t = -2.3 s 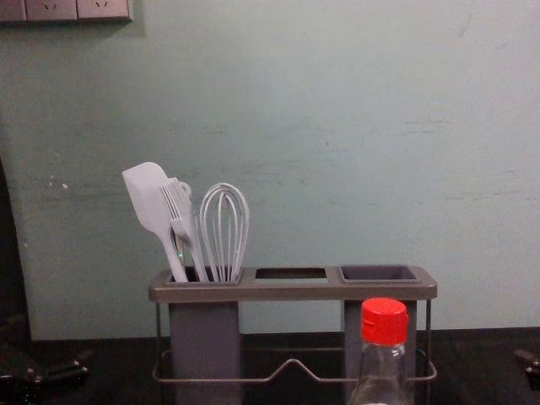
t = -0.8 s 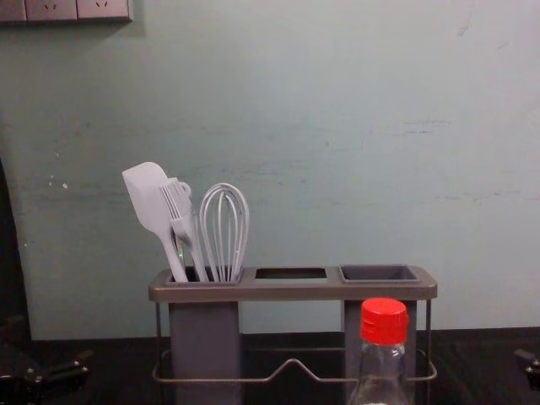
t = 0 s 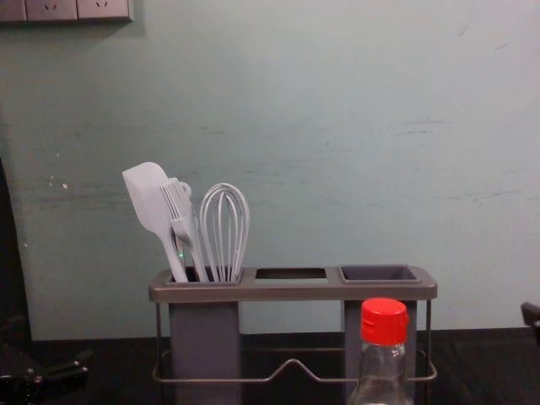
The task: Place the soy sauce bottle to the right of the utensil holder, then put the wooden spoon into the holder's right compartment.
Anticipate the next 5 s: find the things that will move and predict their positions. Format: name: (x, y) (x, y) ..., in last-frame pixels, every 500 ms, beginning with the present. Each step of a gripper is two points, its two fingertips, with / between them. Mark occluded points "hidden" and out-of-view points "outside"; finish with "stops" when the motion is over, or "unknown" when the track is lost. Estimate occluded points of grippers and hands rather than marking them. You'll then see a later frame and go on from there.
robot's right gripper: (527, 317)/outside outside outside outside (512, 371)/(536, 324) (443, 373)/(470, 324) (386, 355)/(418, 309) (360, 349)/(396, 307) (340, 345)/(377, 306) (333, 342)/(370, 302) (337, 335)/(364, 306)

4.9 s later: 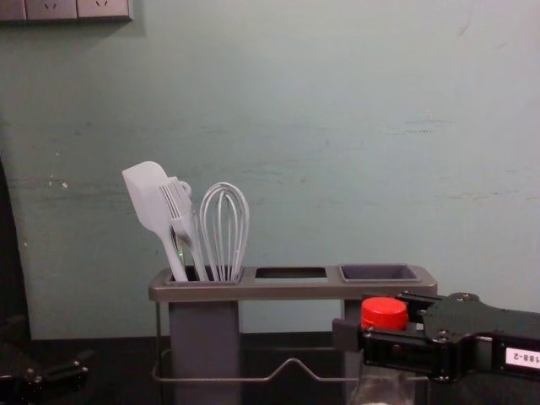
soy sauce bottle with red cap: (382, 371) (386, 367) (409, 358) (501, 346) (534, 342) (509, 332) (478, 329) (471, 332) (473, 336) (473, 340) (471, 345)
robot's right gripper: (336, 336)/(365, 305) (345, 329)/(360, 313) (355, 313)/(370, 298) (468, 286)/(482, 274) (524, 263)/outside (479, 253)/(496, 246) (449, 254)/(466, 246) (442, 259)/(459, 250) (444, 263)/(460, 255) (443, 269)/(460, 260) (442, 272)/(459, 264)

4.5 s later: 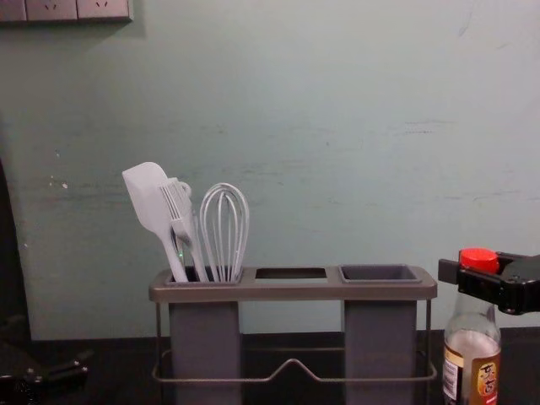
robot's right gripper: (443, 269)/(460, 260) (442, 272)/(459, 264) (434, 276)/(468, 259) (430, 279)/(472, 257) (436, 267)/(479, 245) (442, 229)/(486, 204) (428, 188)/(467, 161) (368, 248)/(399, 212) (292, 391)/(326, 346) outside outside

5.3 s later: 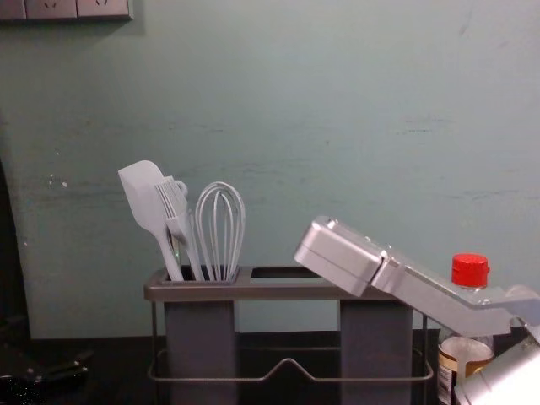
wooden spoon: hidden hidden hidden hidden hidden hidden hidden (276, 351) (338, 228) (355, 176) (342, 171)
robot's right gripper: outside outside outside outside outside outside outside (230, 389)/(260, 325) (274, 139)/(316, 113) (291, 67)/(332, 54) (279, 69)/(319, 56)

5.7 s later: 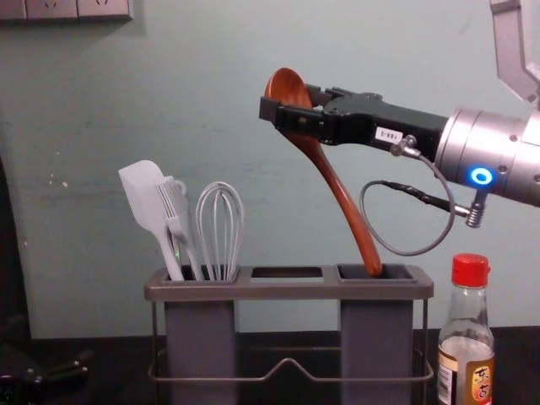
wooden spoon: (323, 165) (332, 172) (342, 179) (351, 186) (361, 210) (369, 238) (374, 254) (374, 260) (373, 266) (368, 272) (359, 278)
robot's right gripper: (264, 107)/(301, 93) (260, 127)/(297, 113) (281, 131)/(318, 117) (304, 128)/(341, 115) (322, 159)/(356, 144) (336, 183)/(369, 166) (339, 203)/(372, 185) (340, 211)/(372, 193) (339, 216)/(372, 197) (337, 217)/(376, 195) (336, 213)/(375, 190)

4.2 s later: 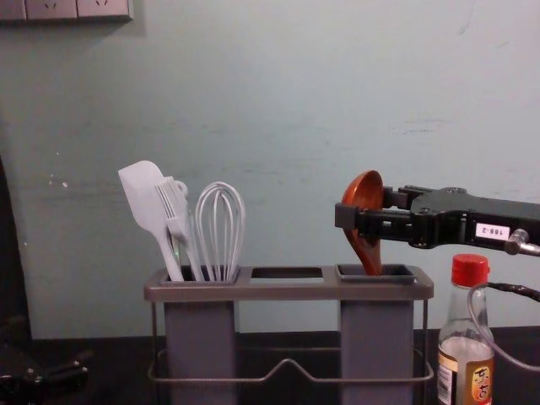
wooden spoon: (373, 268) (364, 274) (356, 281) stops
robot's right gripper: (339, 216)/(372, 197) (337, 217)/(376, 194) (339, 202)/(380, 180) (378, 191)/(431, 169) (495, 236)/outside outside (536, 365)/outside (523, 377)/outside stops

